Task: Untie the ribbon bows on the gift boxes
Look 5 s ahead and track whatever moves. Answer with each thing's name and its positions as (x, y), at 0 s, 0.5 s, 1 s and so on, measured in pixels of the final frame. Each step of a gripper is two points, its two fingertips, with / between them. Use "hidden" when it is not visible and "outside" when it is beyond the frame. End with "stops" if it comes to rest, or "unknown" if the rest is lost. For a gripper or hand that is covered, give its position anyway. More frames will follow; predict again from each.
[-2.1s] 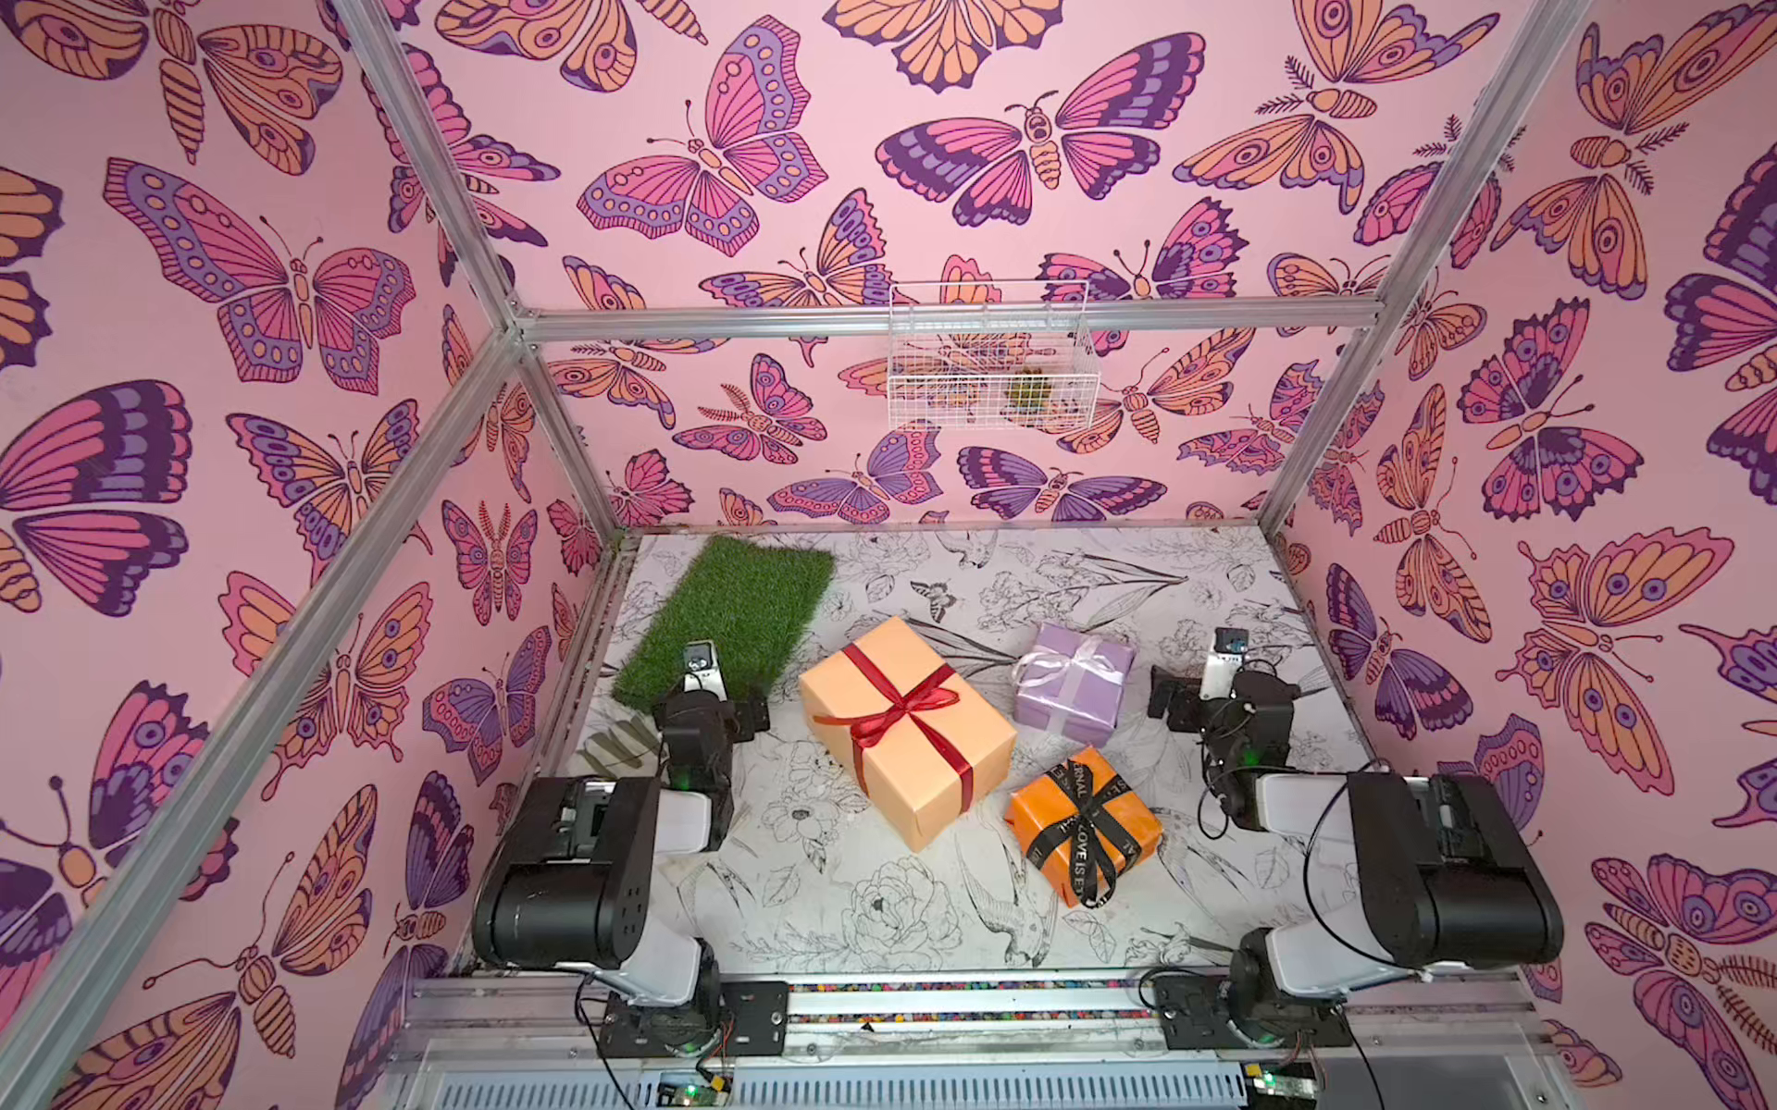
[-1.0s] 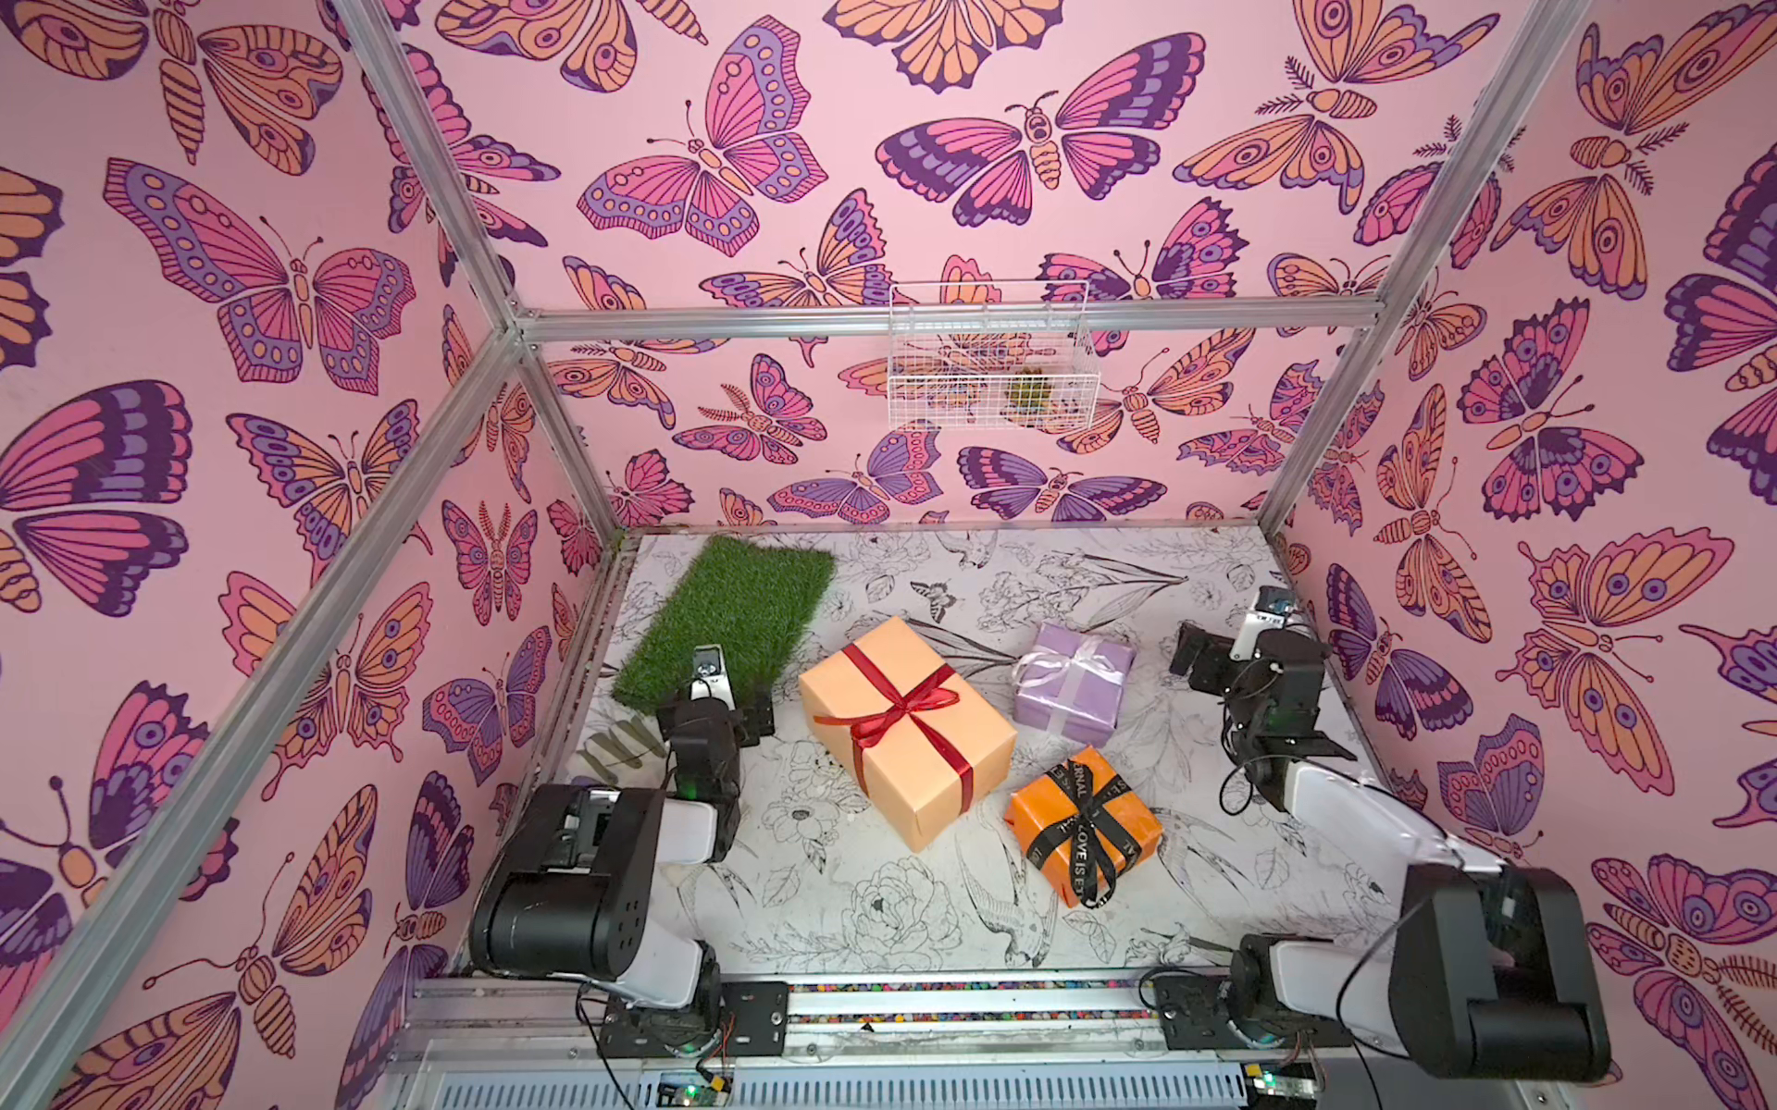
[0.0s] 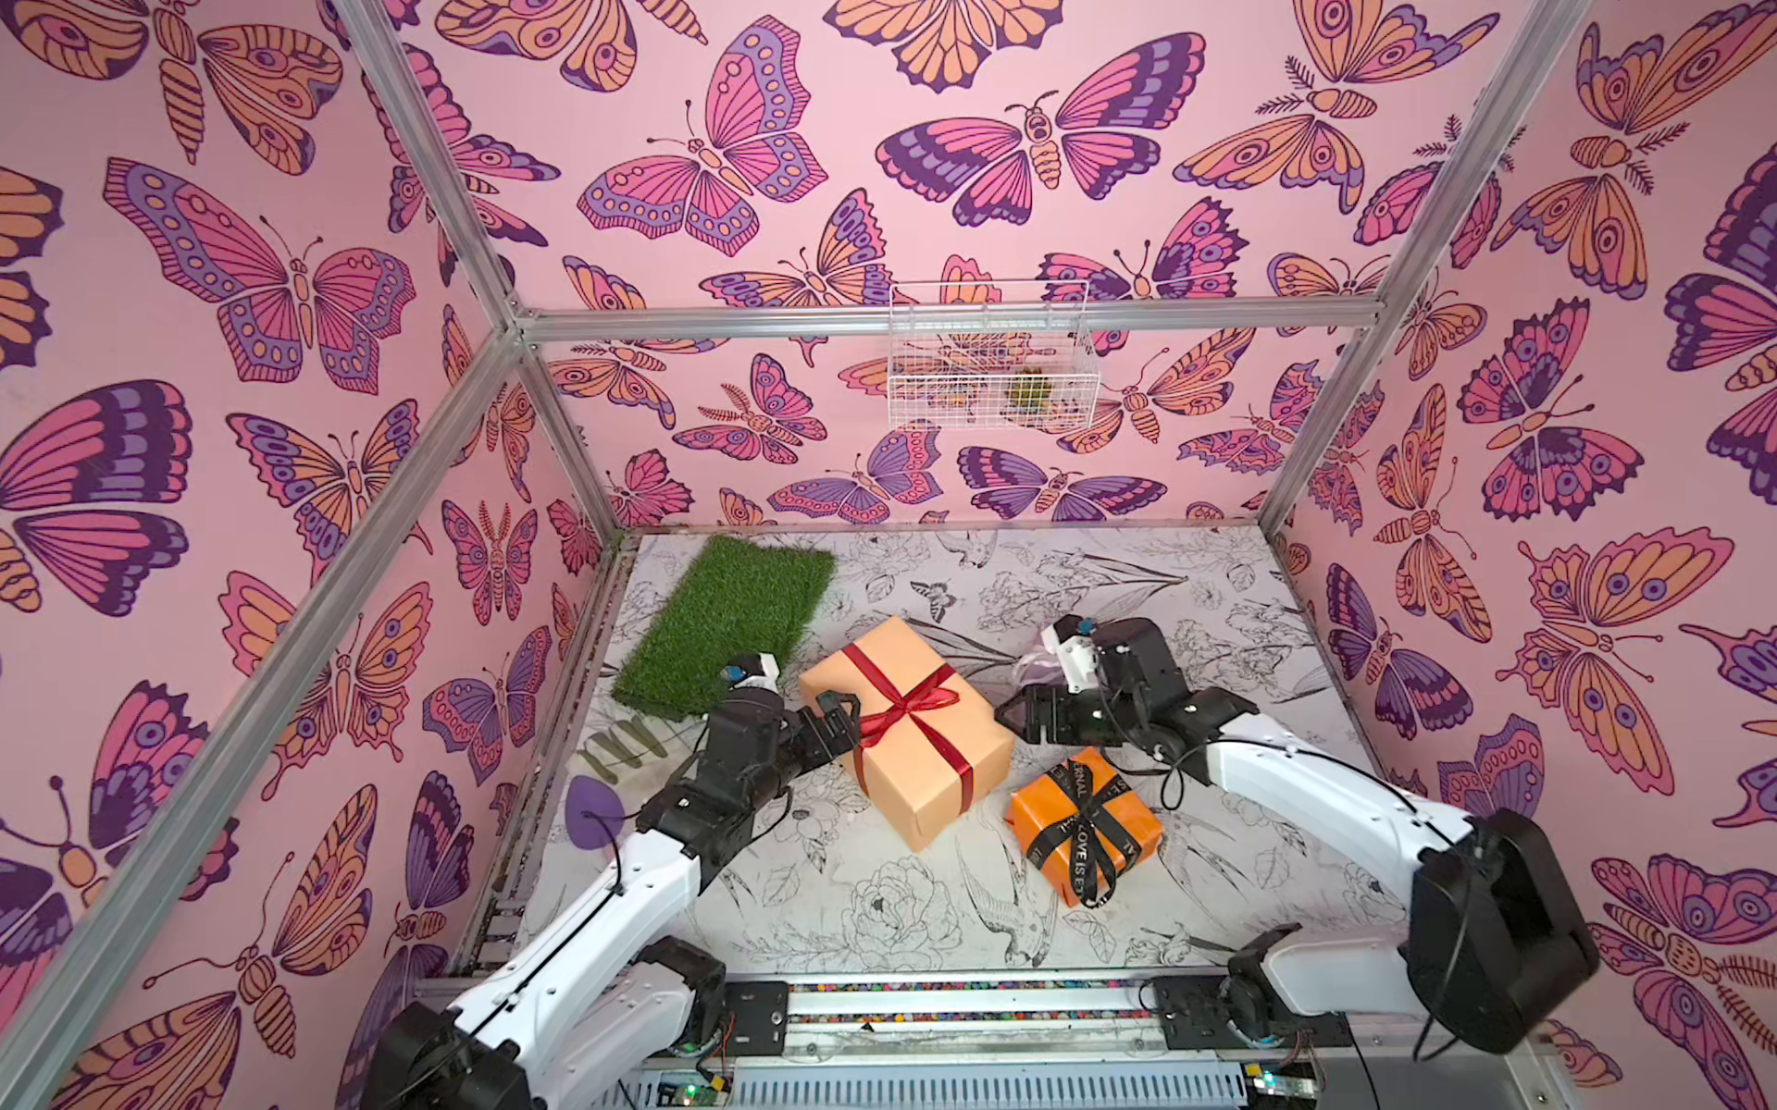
robot's left gripper: (798, 727)/(853, 699) (840, 680)/(886, 652) (796, 630)/(833, 602) (826, 651)/(858, 634) (859, 680)/(888, 667) (850, 687)/(882, 672) (847, 680)/(869, 665) (865, 673)/(865, 672) (859, 652)/(860, 651) (856, 642)/(875, 628) (865, 630)/(871, 626)
robot's right gripper: (997, 714)/(1037, 716) (966, 736)/(999, 739) (1000, 712)/(1038, 710) (950, 689)/(974, 688) (917, 677)/(939, 678) (925, 675)/(926, 675) stops

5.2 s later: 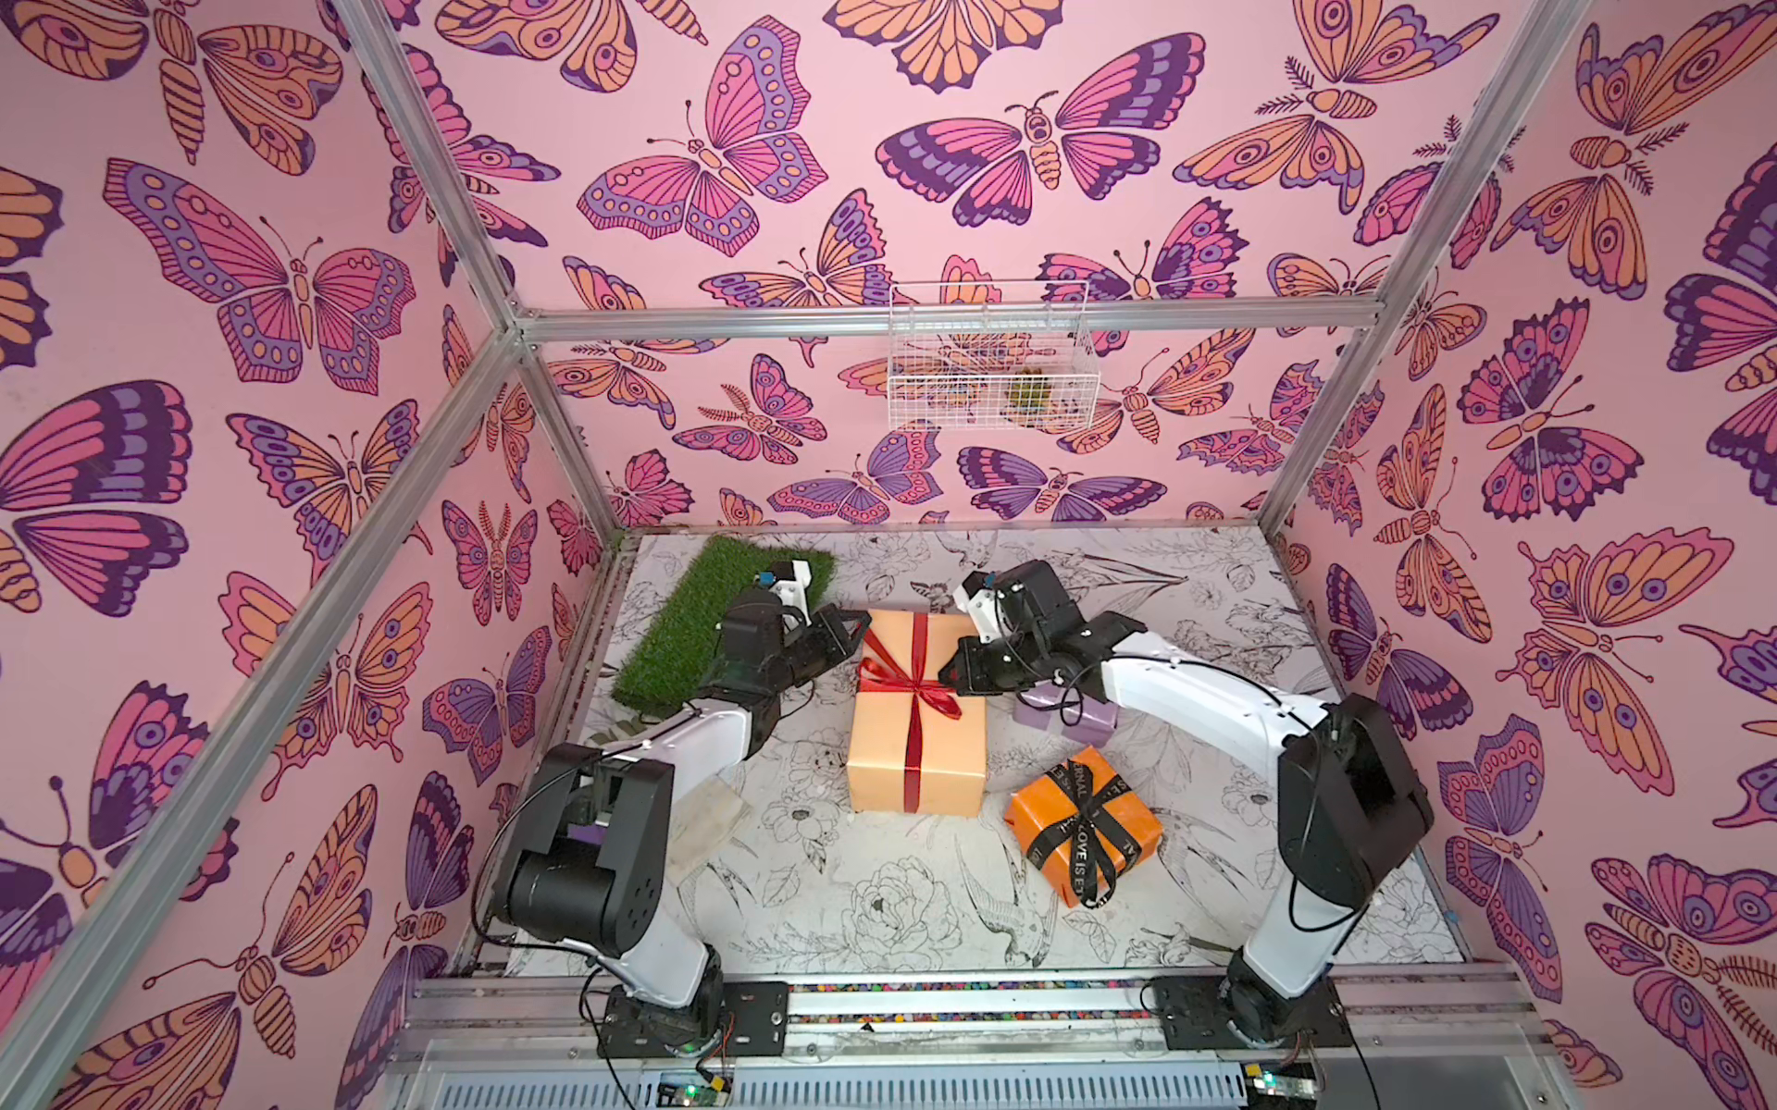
large peach gift box: (916, 713) (926, 695) (927, 688) stops
red ribbon: (911, 691) (917, 675) (922, 669) (927, 669) (927, 672) (937, 672) (945, 669) (940, 662) (922, 678) stops
robot's left gripper: (868, 617)/(869, 616) (815, 608)/(816, 608) (782, 612)/(783, 611) (737, 619)/(738, 618) (725, 642)/(760, 610) (835, 742)/(874, 706) (871, 738)/(905, 696) (831, 666)/(864, 625) (821, 640)/(859, 607) (811, 642)/(860, 636) (861, 645)/(890, 660)
robot's right gripper: (939, 676)/(940, 676) (1006, 658)/(1007, 658) (1072, 641)/(1072, 641) (1093, 645)/(1093, 645) (1076, 639)/(1104, 648) (1007, 581)/(1056, 589) (963, 572)/(991, 580) (987, 618)/(1017, 626) (985, 686)/(1027, 689) (989, 654)/(1035, 651) (987, 646)/(1030, 641)

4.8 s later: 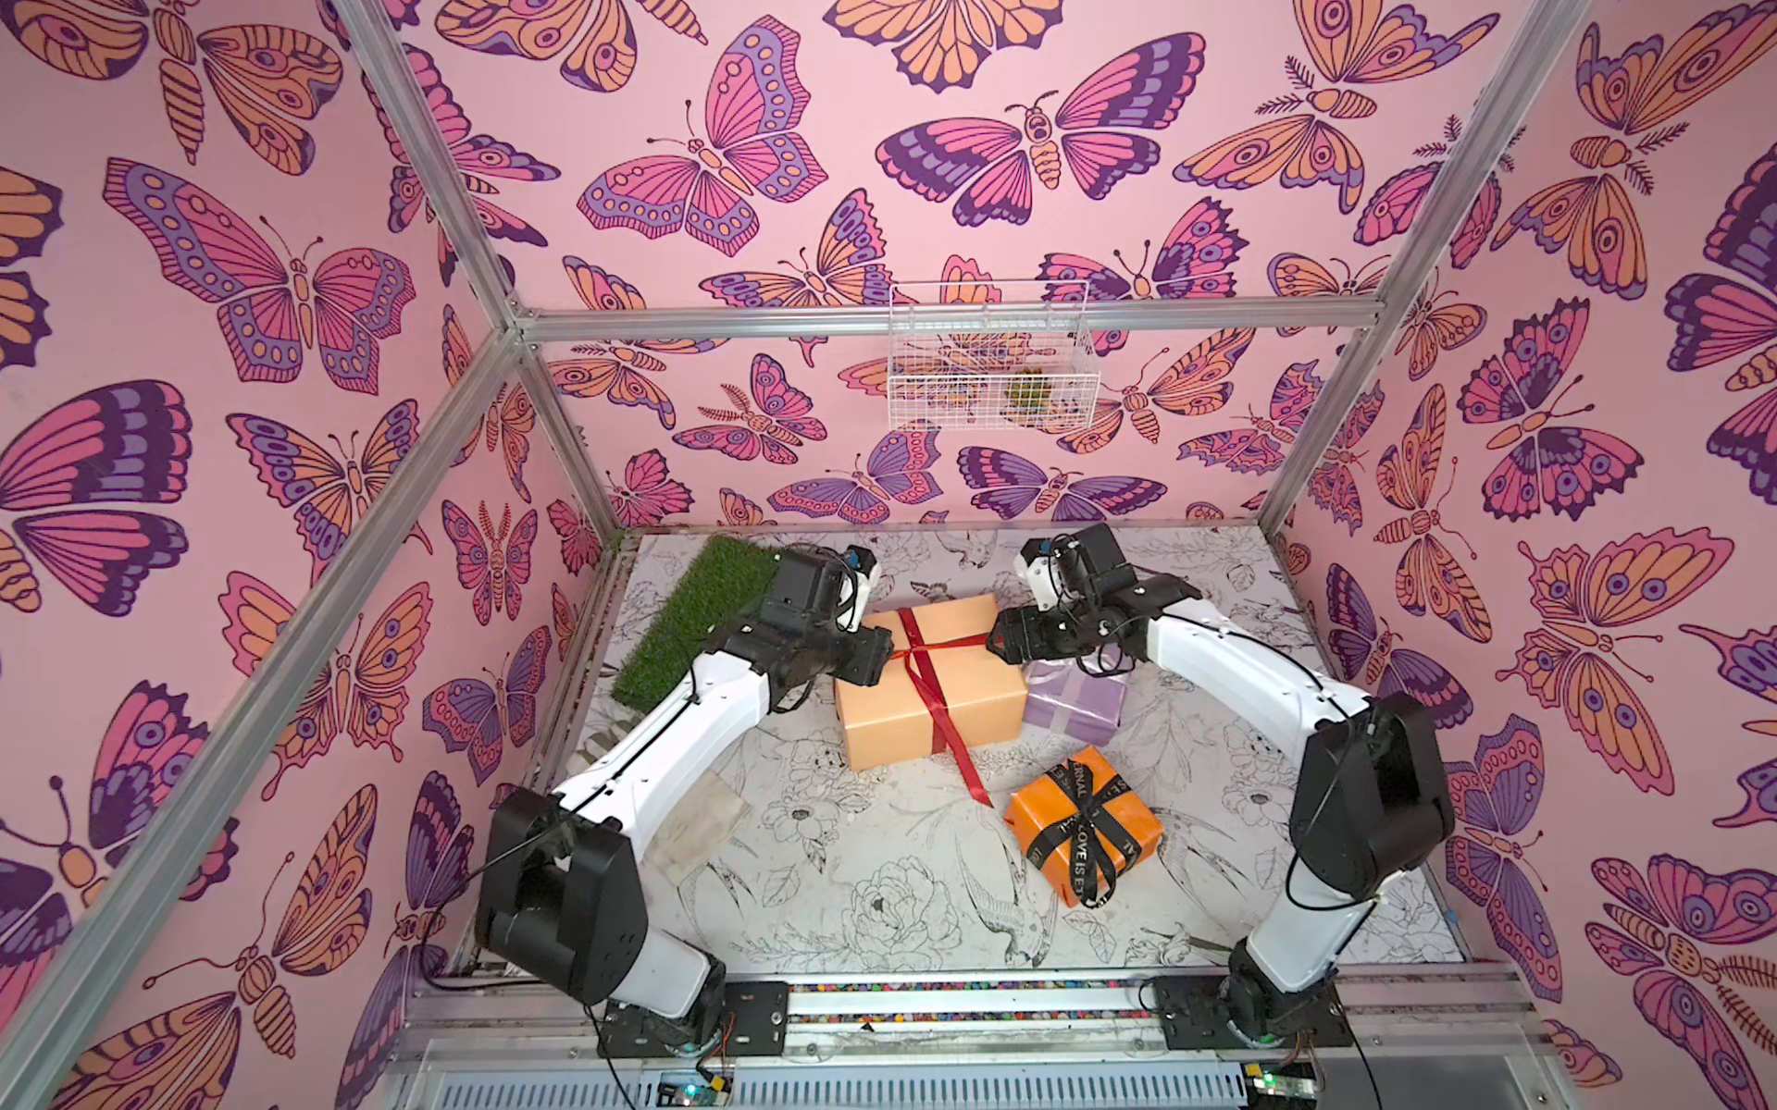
robot's left gripper: (850, 636)/(890, 650) (866, 650)/(891, 665) (880, 654)/(881, 655) (885, 659)/(886, 660) (884, 664)/(885, 665) (849, 663)/(850, 663) (796, 689)/(797, 688) (770, 683)/(826, 655) (831, 699)/(879, 673) (809, 677)/(862, 653) (824, 672)/(866, 655)
robot's right gripper: (987, 643)/(1031, 638) (988, 648)/(1031, 642) (982, 634)/(1019, 626) (944, 654)/(966, 632) (952, 637)/(953, 636) (1028, 635)/(1029, 634) (1067, 656)/(1068, 656) (1028, 637)/(1075, 646) (972, 625)/(1006, 630) (1024, 634)/(1086, 632) (939, 625)/(976, 612)

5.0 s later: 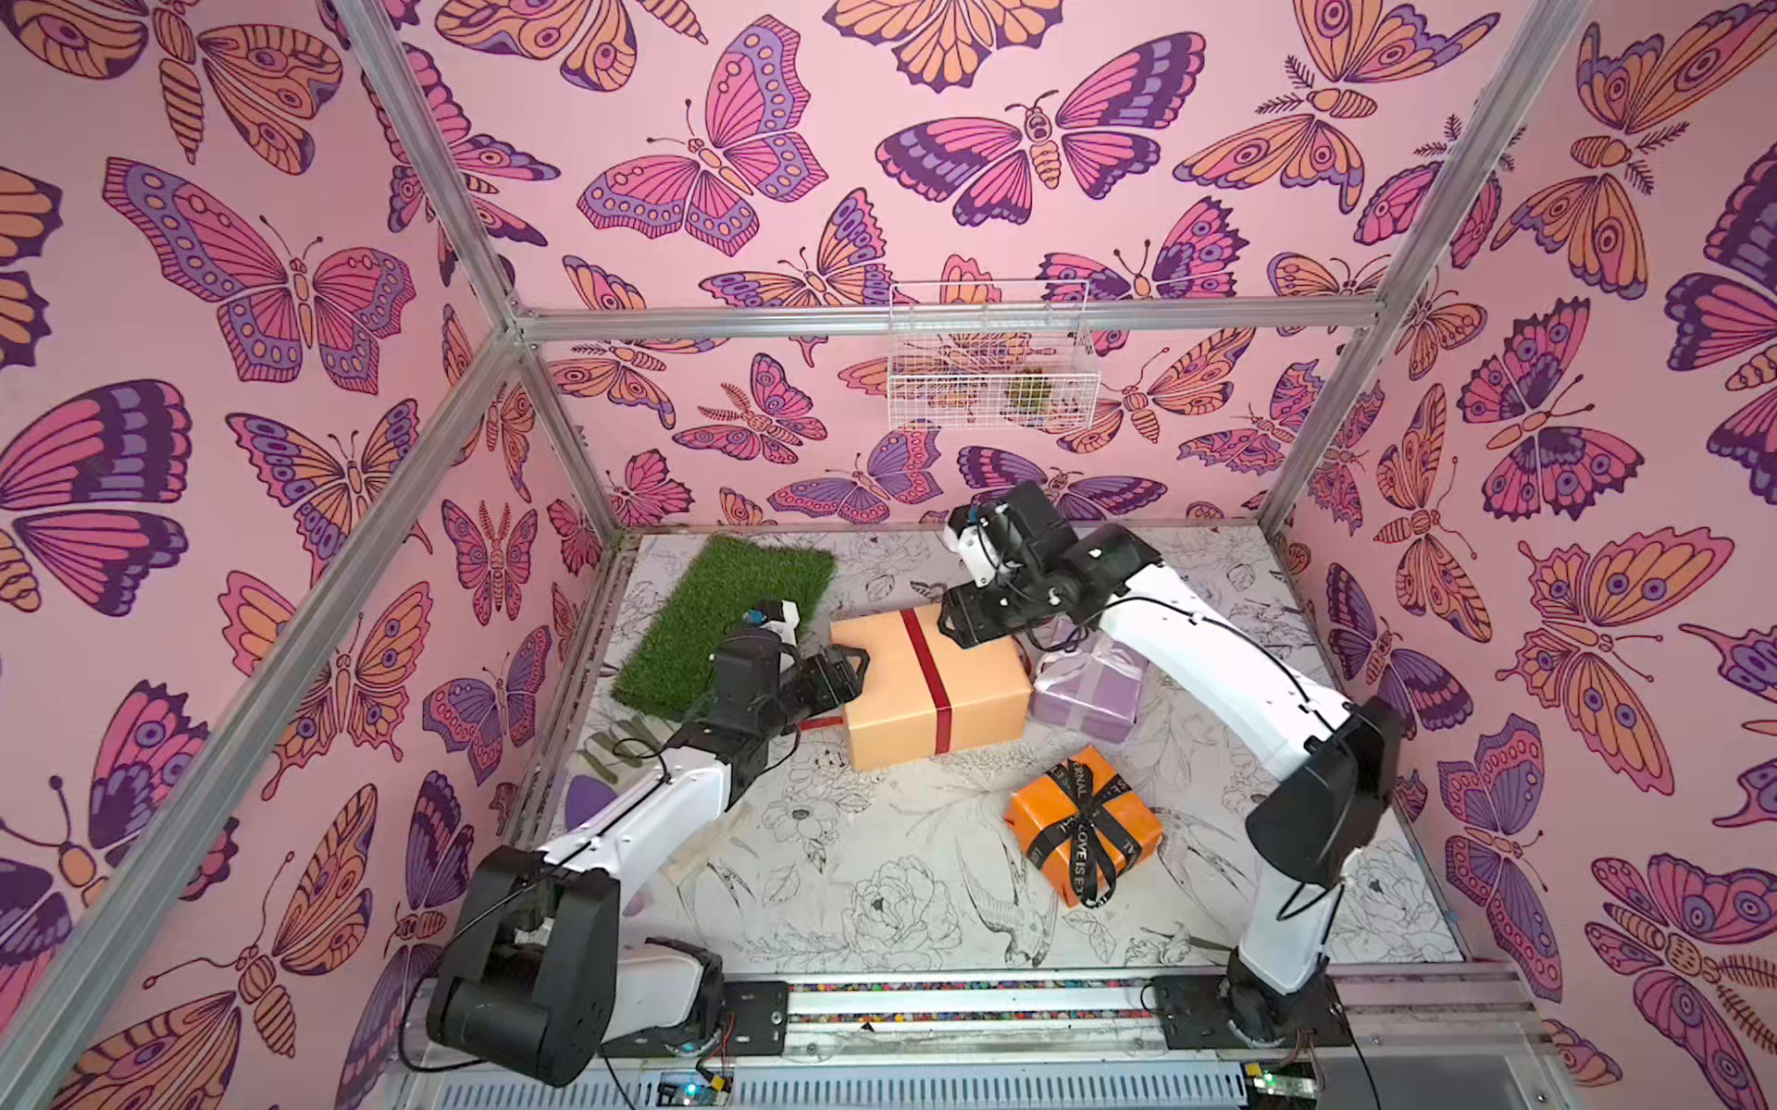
robot's left gripper: (824, 672)/(866, 655) (838, 677)/(858, 670) (838, 681)/(859, 674) (839, 680)/(860, 673) (823, 686)/(871, 671) (825, 684)/(878, 666) (825, 675)/(883, 661) (816, 675)/(878, 662) (854, 625)/(856, 624) (917, 643)/(918, 642) (922, 641)/(923, 640)
robot's right gripper: (939, 625)/(976, 612) (913, 653)/(943, 640) (914, 664)/(936, 654) (905, 658)/(921, 651) (900, 648)/(900, 648) (883, 651)/(883, 651) (890, 626)/(890, 626) (911, 608)/(911, 608) stops

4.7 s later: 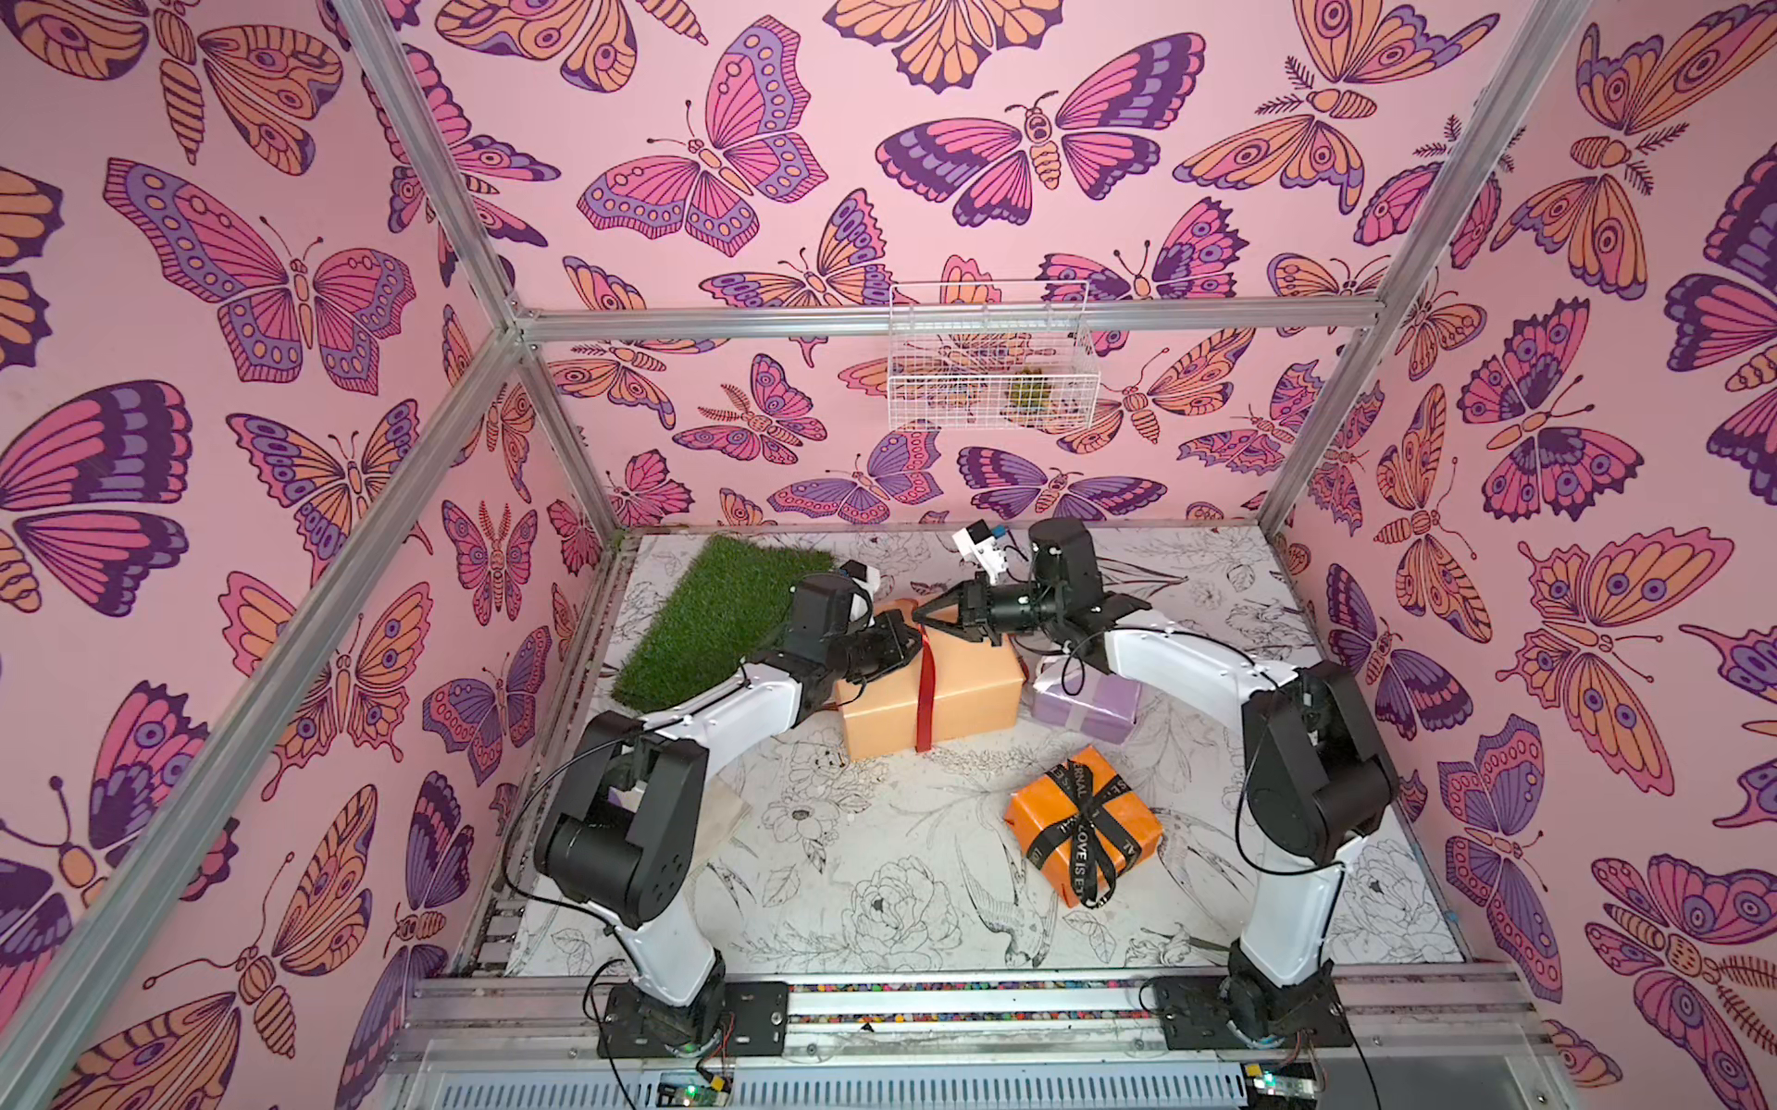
red ribbon: (927, 683) (936, 658) (941, 637) (945, 629) (949, 634) (945, 640) (944, 647) (950, 647) (945, 631) (933, 624) (932, 624)
robot's left gripper: (925, 639)/(926, 639) (920, 640)/(921, 640) (920, 643)/(921, 643) (919, 646)/(925, 644) (885, 639)/(934, 629) (900, 600)/(951, 612) (891, 570)/(943, 586) (936, 570)/(937, 571) (929, 578)/(930, 578) (923, 560)/(924, 560) (926, 563)/(927, 563)
robot's right gripper: (912, 615)/(912, 615) (919, 594)/(920, 594) (931, 544)/(931, 544) (935, 521)/(935, 522) (939, 527)/(939, 527) (922, 545)/(923, 545) (936, 565)/(936, 565) (934, 575)/(934, 575) (943, 547)/(973, 553) (932, 617)/(961, 597) (898, 605)/(916, 581)

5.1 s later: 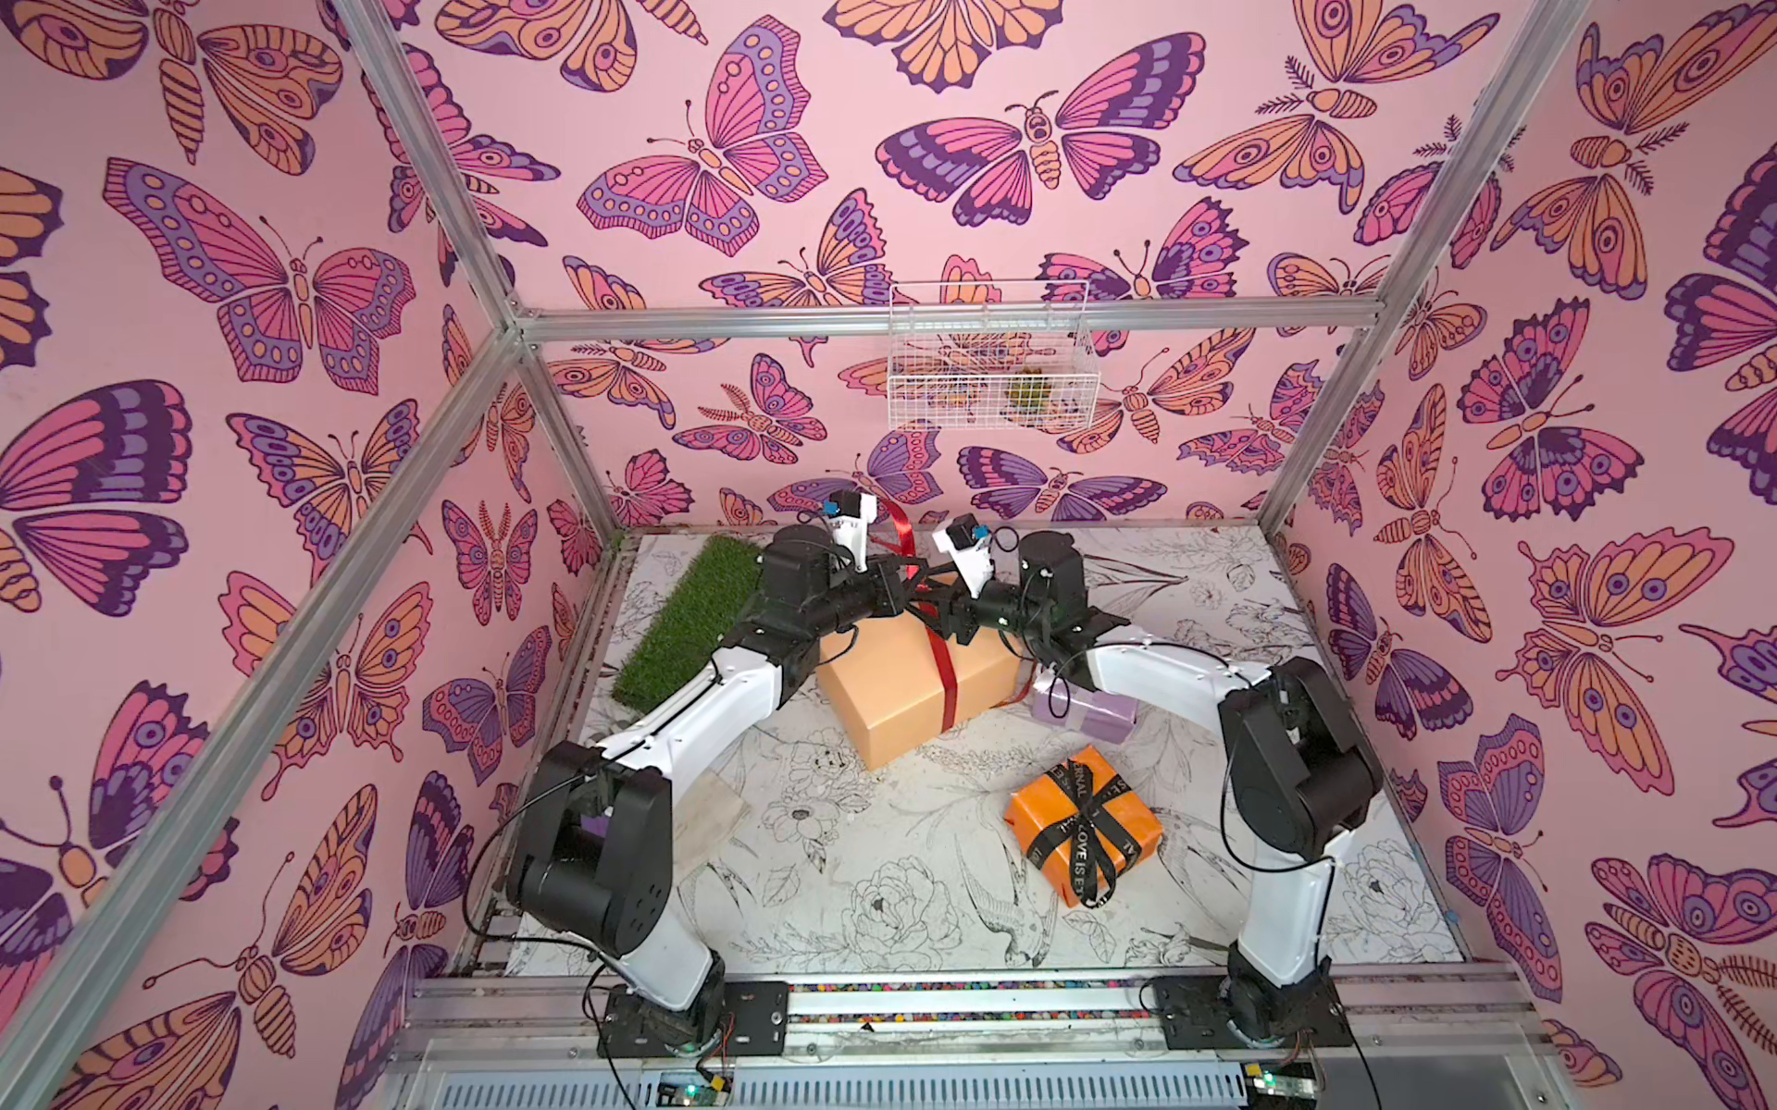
red ribbon: (933, 624) (942, 627) (948, 634) (958, 638) (965, 615) (971, 586) (982, 566) (1000, 560) (982, 572) (954, 577) (950, 599)
robot's left gripper: (927, 565)/(928, 565) (923, 570)/(926, 569) (820, 591)/(877, 573) (914, 612)/(915, 612) (936, 624)/(937, 624) (935, 627)/(937, 627) (932, 630)/(933, 630) (929, 628)/(949, 626) (915, 604)/(970, 617) (894, 578)/(963, 589) (875, 551)/(923, 557)
robot's right gripper: (898, 598)/(914, 576) (904, 576)/(904, 575) (912, 589)/(913, 589) (921, 585)/(921, 585) (928, 588)/(928, 588) (939, 519)/(939, 519) (978, 407)/(979, 406) (1013, 403)/(1014, 402) (946, 452)/(947, 452) (921, 458)/(921, 458) (933, 490)/(934, 490)

